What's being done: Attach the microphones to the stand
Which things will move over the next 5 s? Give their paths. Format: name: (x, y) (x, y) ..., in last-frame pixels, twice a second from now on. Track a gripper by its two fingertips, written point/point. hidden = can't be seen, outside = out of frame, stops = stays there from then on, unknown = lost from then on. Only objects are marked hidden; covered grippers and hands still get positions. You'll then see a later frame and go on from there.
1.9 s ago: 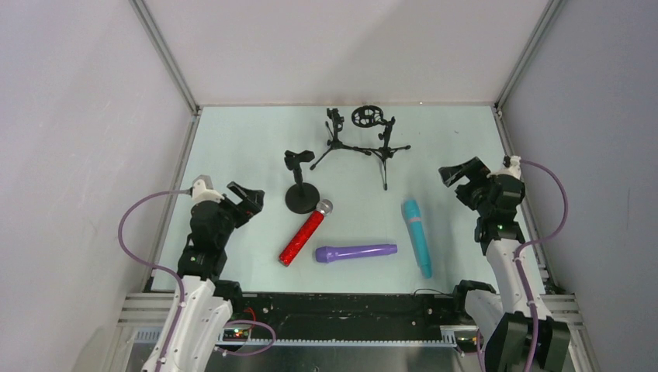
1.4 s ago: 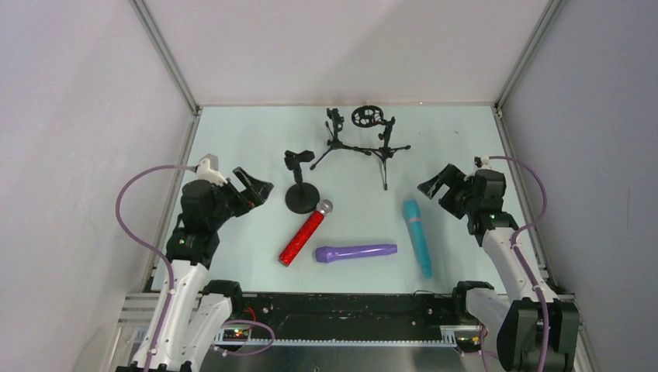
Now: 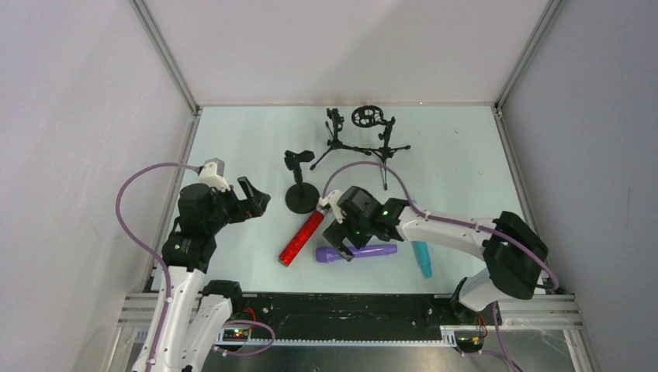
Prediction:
purple microphone: (354, 252) (356, 249) (359, 245) (365, 232) (373, 213) (355, 187) (344, 190) (346, 188) (342, 190) (340, 187) (337, 186)
robot's right gripper: (341, 253)/(358, 231) (341, 265)/(353, 243) (348, 248)/(355, 240) (358, 225)/(368, 221) (366, 203)/(376, 201) (344, 177)/(354, 175) (335, 182)/(354, 177) (344, 201)/(367, 197) (347, 210)/(353, 209) (341, 206)/(348, 206) (333, 203)/(357, 201)

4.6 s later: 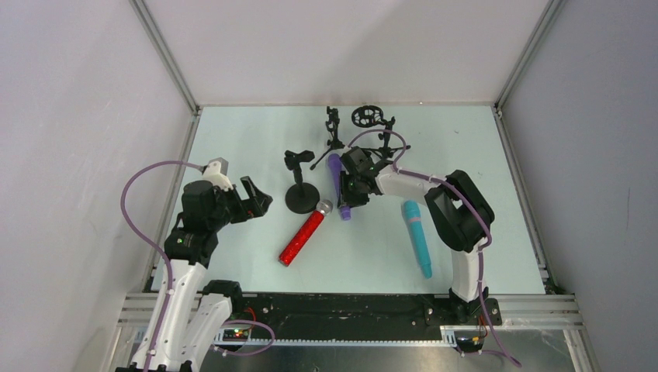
robot's left gripper: (245, 203)/(270, 198) (245, 204)/(270, 198) (244, 204)/(270, 198) (237, 189)/(264, 183) (231, 145)/(260, 140) (226, 121)/(255, 115) (221, 130)/(251, 122) (211, 133)/(243, 127) stops
robot's right gripper: (340, 206)/(348, 206) (333, 202)/(357, 200) (336, 190)/(362, 186) (365, 184)/(392, 182) (389, 178)/(417, 179) (389, 168)/(417, 166) (385, 157)/(412, 152) (381, 144)/(408, 139) (377, 125)/(400, 120) (372, 124)/(392, 116) (374, 131)/(389, 125)

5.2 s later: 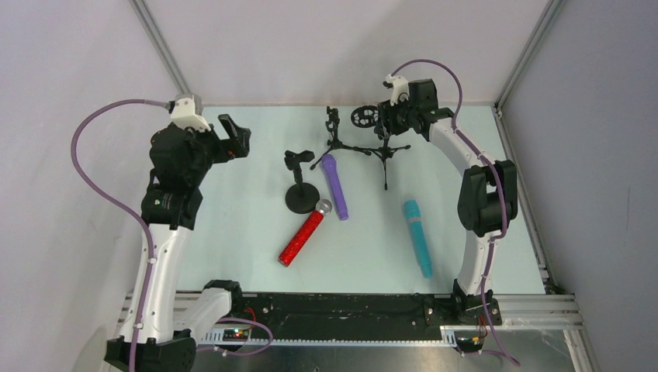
black tripod stand with ring shock mount: (381, 140) (388, 141) (383, 150) (380, 157) (380, 159) (378, 159) (378, 159) (378, 159) (377, 158) (378, 158) (381, 152)
robot's right gripper: (375, 131)/(386, 126) (384, 133)/(394, 131) (373, 144)/(384, 143) (377, 149)/(389, 149) (376, 151)/(389, 151) (367, 154)/(395, 152) (367, 145)/(395, 141) (365, 149)/(386, 144) (370, 148)/(382, 145) (371, 146)/(382, 144) (377, 137)/(388, 135)

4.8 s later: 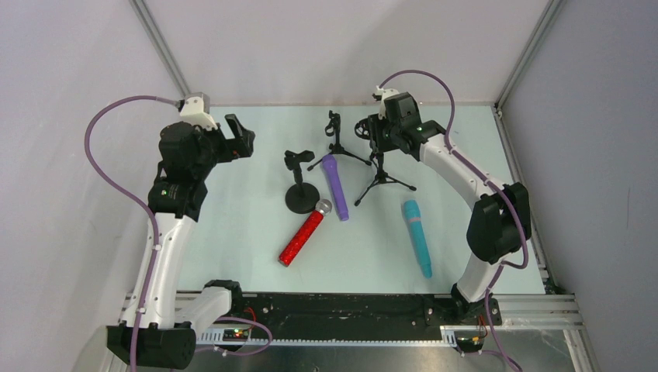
black tripod stand with ring shock mount: (378, 156) (384, 147) (390, 126) (394, 115) (394, 133) (388, 170) (381, 176) (379, 184) (377, 185) (375, 191) (374, 196)
robot's right gripper: (372, 144)/(383, 142) (380, 129)/(392, 127) (387, 110)/(400, 109) (397, 98)/(410, 97) (402, 119)/(415, 117) (392, 151)/(404, 149) (383, 160)/(396, 158) (378, 164)/(391, 162) (375, 166)/(388, 164) (371, 177)/(384, 176) (371, 187)/(383, 186)

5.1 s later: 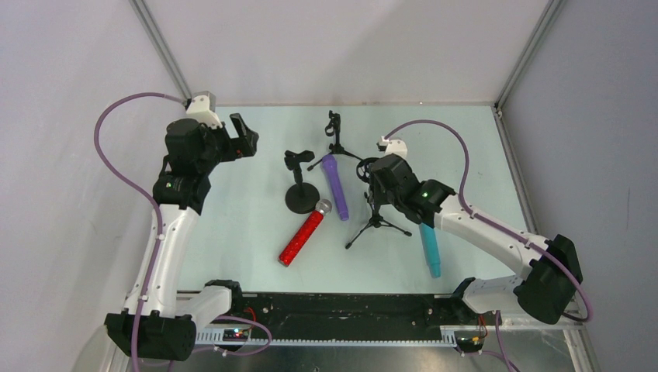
robot's left gripper: (226, 138)/(256, 134) (226, 138)/(256, 134) (227, 138)/(257, 134) (230, 139)/(260, 135) (256, 153)/(284, 154) (276, 205)/(300, 204) (280, 235)/(304, 232) (282, 246)/(308, 247) (287, 248)/(304, 253) (296, 248)/(306, 252) (295, 246)/(306, 249)
robot's right gripper: (371, 189)/(383, 188) (370, 193)/(381, 192) (356, 198)/(385, 194) (358, 193)/(388, 189) (366, 192)/(396, 188) (364, 195)/(393, 190) (363, 196)/(392, 191) (364, 195)/(394, 190) stops

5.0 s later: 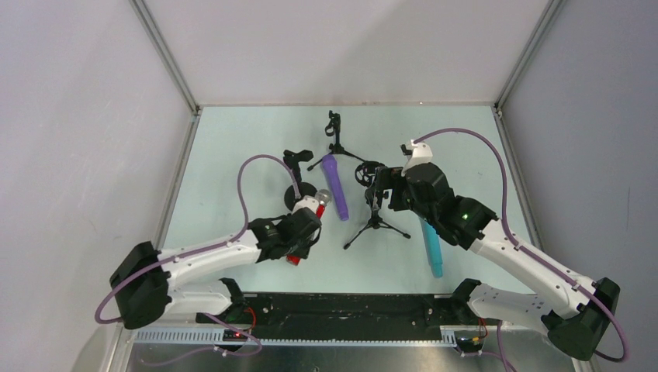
red glitter microphone: (309, 226) (308, 204) (312, 200) (316, 196) (320, 193) (330, 194) (337, 197) (337, 198) (337, 199) (343, 200) (364, 188)
robot's left gripper: (296, 244)/(307, 248) (298, 226)/(309, 229) (309, 215)/(317, 220) (322, 216)/(325, 226) (328, 219)/(330, 229) (334, 222)/(337, 231) (339, 223)/(342, 232) (340, 225)/(342, 233) (340, 220)/(346, 237) (346, 221)/(355, 239) (347, 226)/(358, 242)
robot's right gripper: (367, 191)/(397, 188) (369, 192)/(398, 187) (363, 196)/(389, 188) (362, 206)/(376, 190) (356, 215)/(356, 191) (341, 212)/(338, 192) (330, 209)/(328, 195) (327, 206)/(325, 198) (327, 210)/(325, 201) (331, 210)/(331, 201) (354, 190)/(360, 185)

